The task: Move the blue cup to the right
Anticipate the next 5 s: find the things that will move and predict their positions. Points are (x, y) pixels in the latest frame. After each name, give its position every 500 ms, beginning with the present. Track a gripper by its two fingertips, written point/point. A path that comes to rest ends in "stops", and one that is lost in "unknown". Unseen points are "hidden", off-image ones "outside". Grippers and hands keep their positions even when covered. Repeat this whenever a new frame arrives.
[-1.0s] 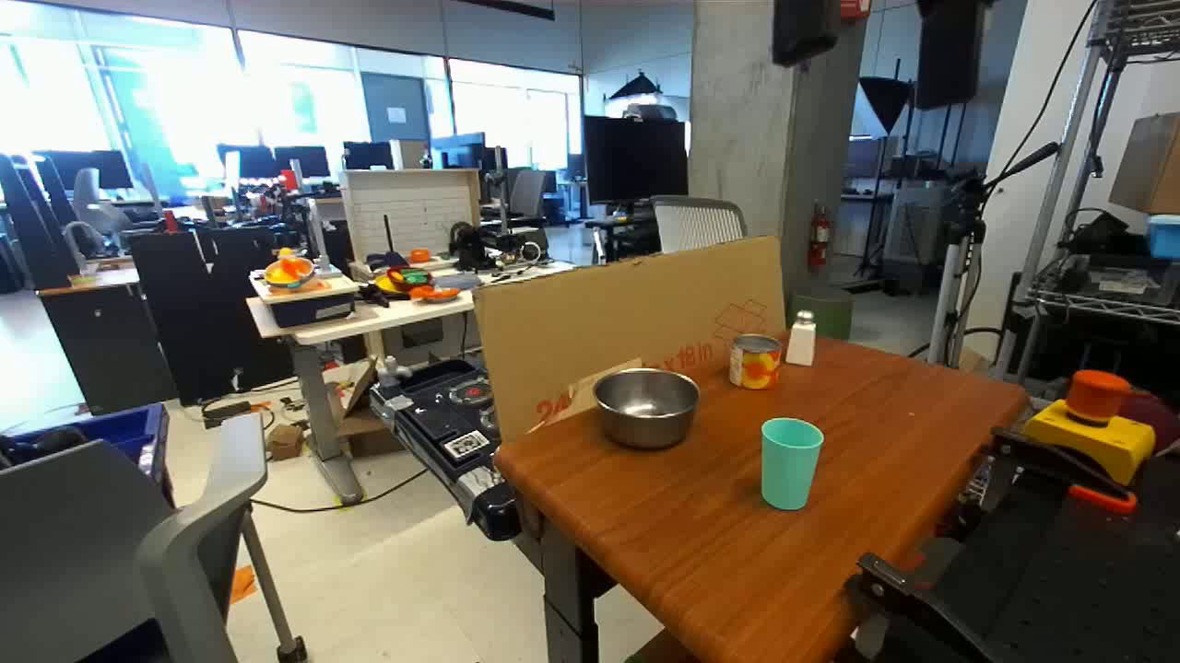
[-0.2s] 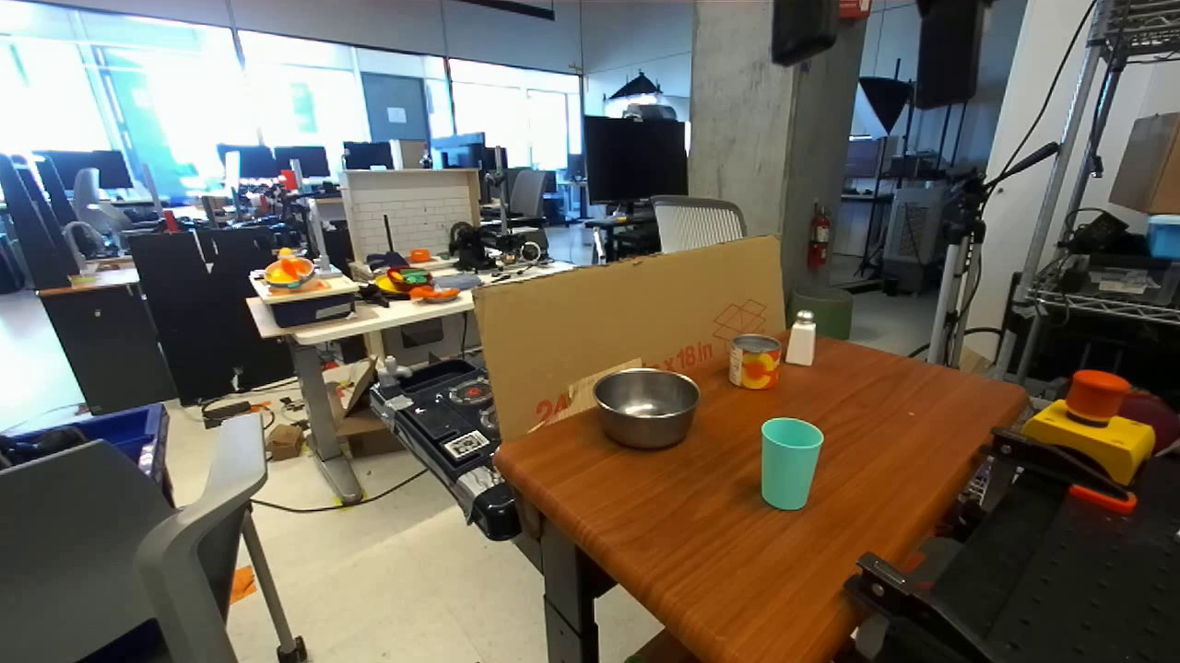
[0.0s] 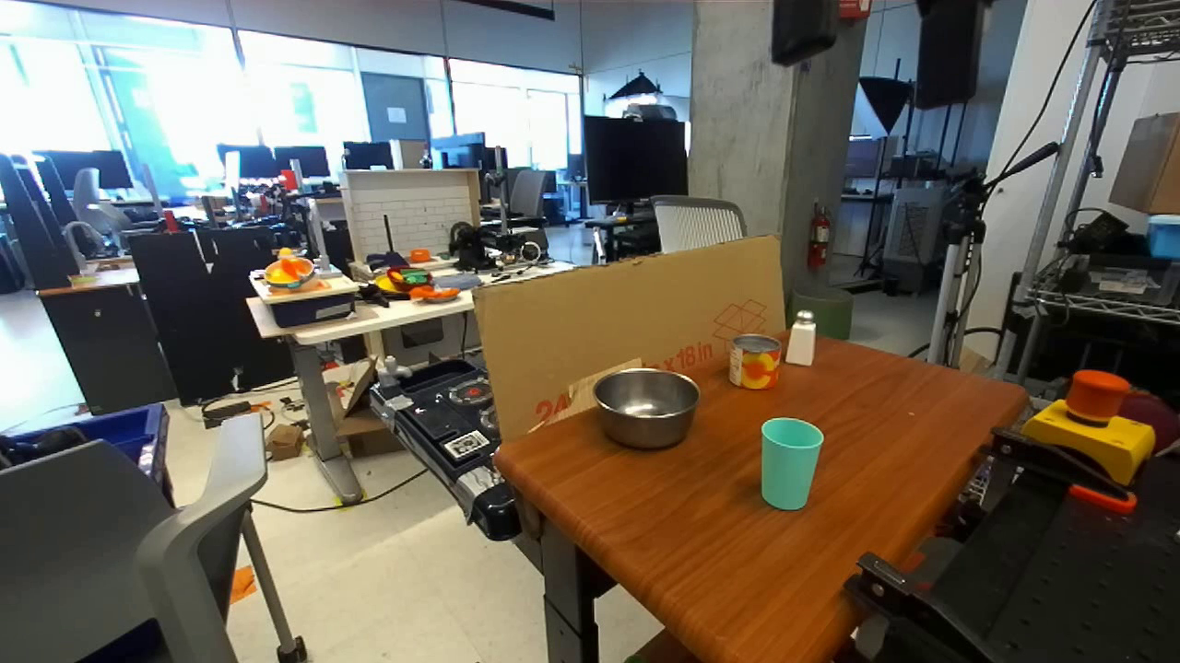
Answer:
teal plastic cup: (791, 462) (791, 462) (791, 462) (791, 462) (791, 462) (791, 462) (791, 462) (801, 462) (795, 466) (741, 418) (785, 403)
gripper: (945, 97)/(819, 55) (853, 164)/(724, 147) (785, 283)/(675, 293) (805, 336)/(715, 364) (789, 379)/(709, 413) (790, 416)/(714, 456) (801, 433)/(727, 479) (811, 455)/(749, 499) (786, 482)/(765, 497) (723, 431)/(720, 433) (759, 361)/(756, 361)

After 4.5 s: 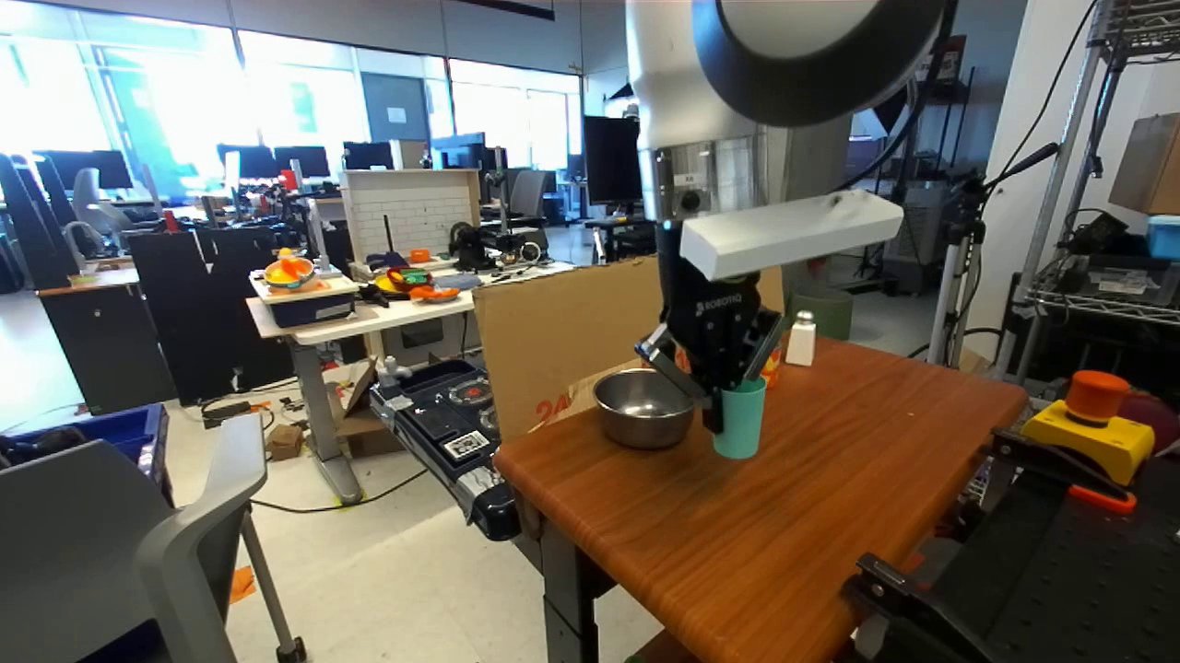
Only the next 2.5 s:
teal plastic cup: (737, 414) (788, 402) (839, 389) (887, 379) (890, 393) (883, 394)
gripper: (720, 424)/(717, 426) (767, 361)/(763, 361) (851, 364)/(847, 364) (870, 382)/(866, 381) (873, 395)/(868, 394) (873, 386)/(822, 379)

